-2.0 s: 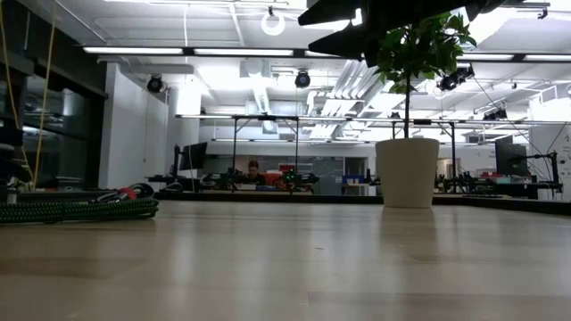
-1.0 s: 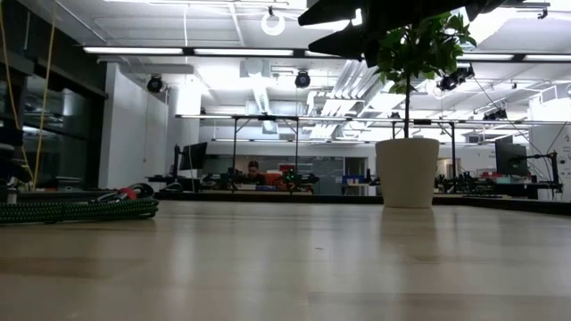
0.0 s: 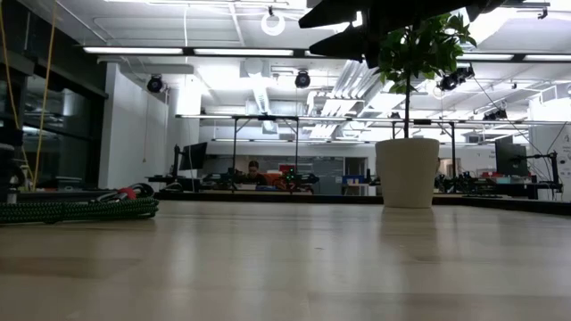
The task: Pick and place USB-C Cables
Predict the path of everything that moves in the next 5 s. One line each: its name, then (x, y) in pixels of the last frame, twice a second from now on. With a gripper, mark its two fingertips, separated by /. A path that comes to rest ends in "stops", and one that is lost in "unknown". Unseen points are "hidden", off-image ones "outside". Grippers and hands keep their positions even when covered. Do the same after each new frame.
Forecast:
black cable with red strap: (122, 193) (122, 193) (122, 193) (122, 193) (122, 193) (122, 193) (122, 193) (118, 194) (114, 194) (114, 194) (124, 182)
robot's left gripper: outside outside outside (176, 45)/(171, 38) (186, 82)/(177, 65) (165, 141)/(175, 133) (128, 188)/(145, 183) (131, 196)/(149, 195) (131, 204)/(147, 206) (132, 206)/(141, 207) (137, 205)/(138, 205)

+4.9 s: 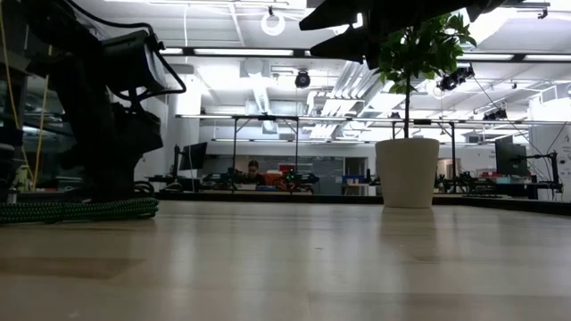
black cable with red strap: (115, 193) (161, 138) (146, 81) (131, 24) (128, 12) (128, 12) (128, 13) (128, 14) (129, 16) (130, 18) (125, 11)
robot's left gripper: (136, 205)/(137, 205) (193, 137)/(194, 137) (171, 15)/(170, 13) outside outside outside outside outside (152, 2)/outside (152, 1)/outside outside
robot's right gripper: (301, 27)/(311, 51) (301, 31)/(312, 54) (302, 32)/(312, 55) (302, 32)/(312, 55) (303, 37)/(315, 59) (304, 33)/(311, 56) (310, 25)/(310, 26) (312, 36)/(312, 36) (320, 38)/(320, 38) (372, 14)/(372, 14) (370, 15)/(370, 15)

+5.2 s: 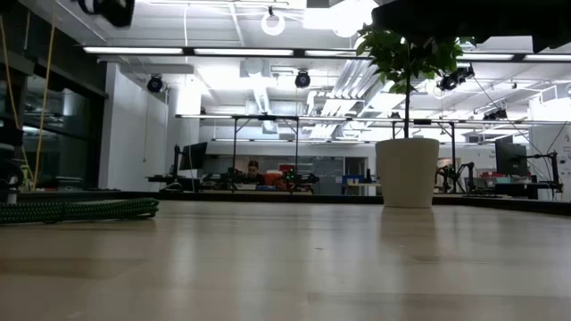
robot's left gripper: outside outside outside outside outside outside outside outside outside (187, 11)/outside (182, 26)/(172, 6)
robot's right gripper: (370, 15)/(370, 15) (370, 17)/(370, 17) (370, 20)/(370, 20) (370, 21)/(370, 21) (370, 23)/(370, 23) stops

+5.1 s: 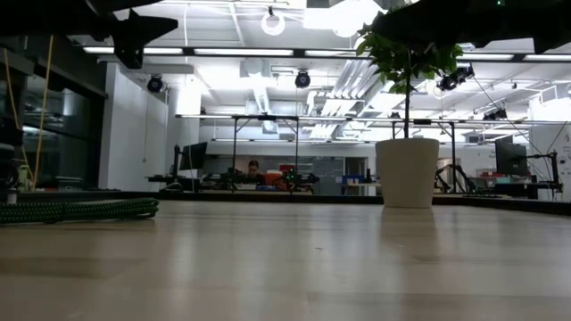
robot's left gripper: (181, 23)/(170, 2) (176, 15)/outside (176, 16)/outside (176, 17)/outside (176, 16)/outside (176, 17)/outside (176, 19)/outside (176, 20)/outside (206, 11)/outside (198, 54)/(195, 34) (142, 157)/(138, 147)
robot's right gripper: (370, 26)/(370, 26) (370, 26)/(370, 26) (369, 37)/(369, 37) (370, 32)/(370, 32) (425, 45)/(425, 45) (437, 51)/(437, 51) (463, 50)/(463, 50) (461, 57)/(461, 57) stops

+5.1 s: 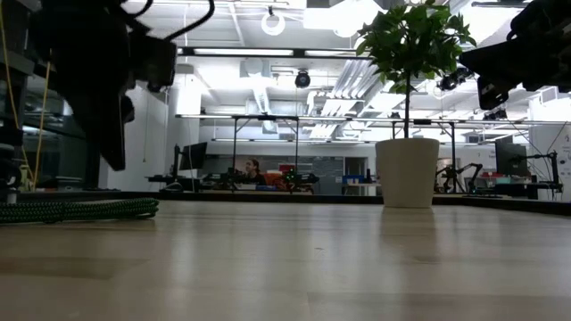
green braided cable: (76, 210) (76, 210) (75, 210) (75, 208) (95, 174) (148, 55) (154, 13) (148, 11) hidden hidden hidden
robot's left gripper: (135, 168)/(132, 161) (128, 189)/(125, 189) (111, 222)/(106, 228) (104, 224)/(103, 225) (134, 186)/(134, 186) (193, 14)/(193, 14) outside outside outside outside outside

